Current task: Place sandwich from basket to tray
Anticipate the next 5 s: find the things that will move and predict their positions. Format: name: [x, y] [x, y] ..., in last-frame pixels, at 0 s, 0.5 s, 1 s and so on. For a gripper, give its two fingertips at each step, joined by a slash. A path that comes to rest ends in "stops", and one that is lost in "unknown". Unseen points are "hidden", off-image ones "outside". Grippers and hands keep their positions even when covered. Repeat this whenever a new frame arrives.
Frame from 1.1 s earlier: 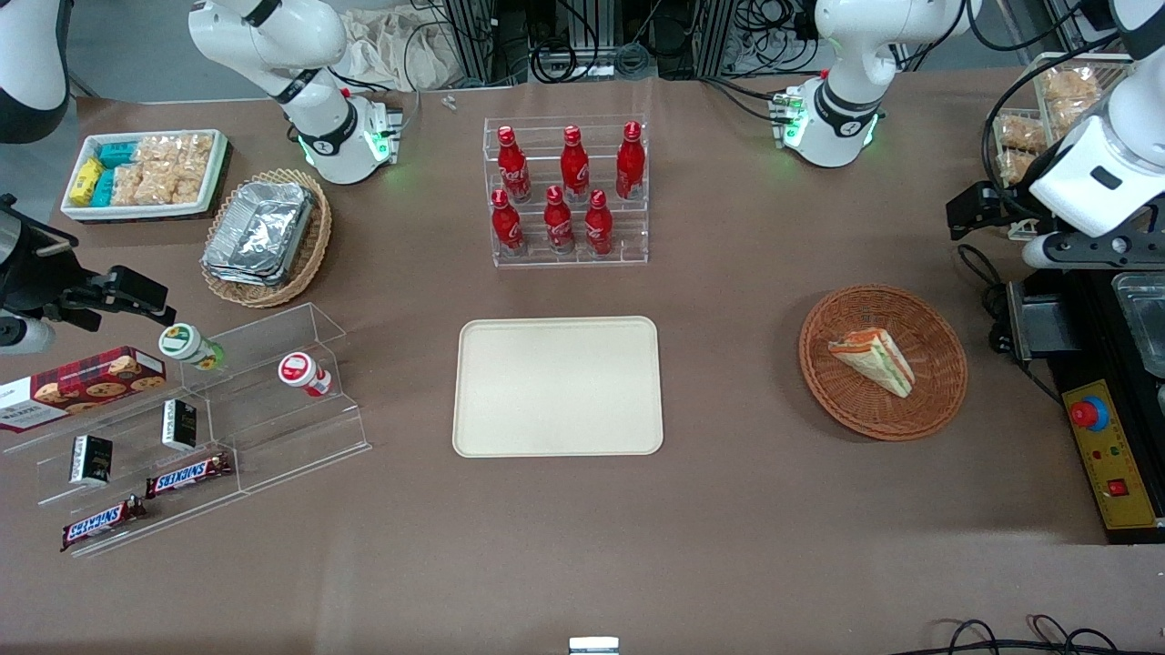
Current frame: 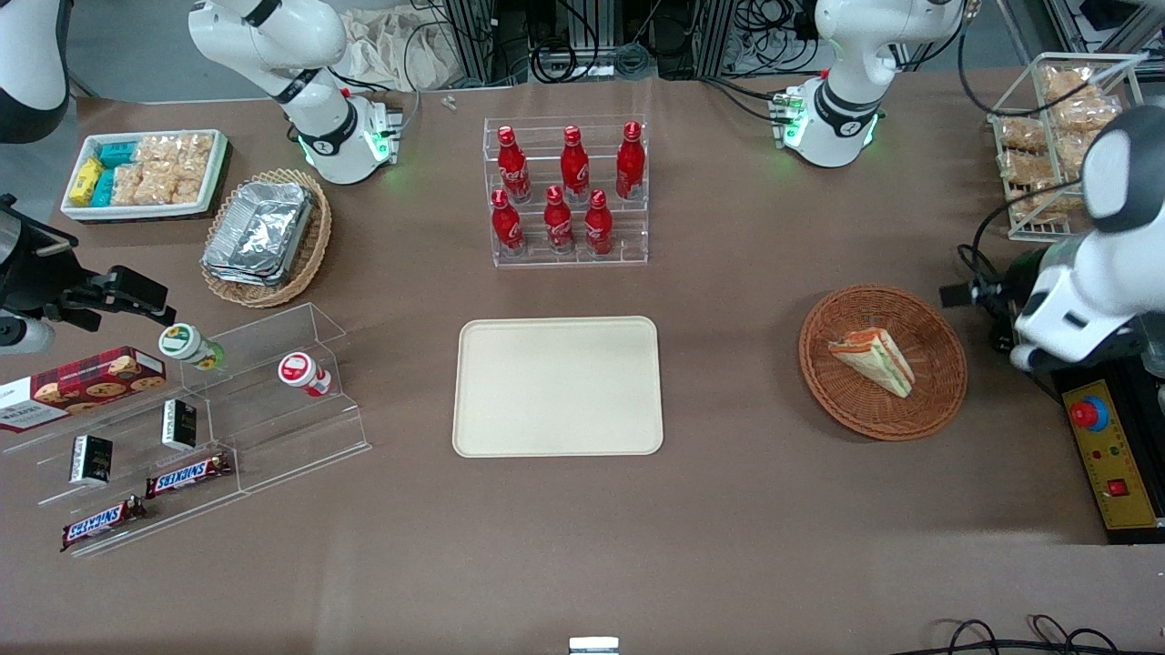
wrapped triangular sandwich: [874, 358] [874, 358] [874, 358] [892, 364] hidden hidden hidden hidden [633, 377] stops
right gripper: [1005, 331]/[1038, 331] [915, 377]/[934, 353] [878, 379]/[896, 357] [892, 378]/[910, 360] [822, 378]/[842, 365] [732, 378]/[754, 371] [642, 378]/[665, 377] [630, 376]/[659, 376] [639, 374]/[675, 374] [755, 359]/[793, 359] [919, 325]/[955, 325]

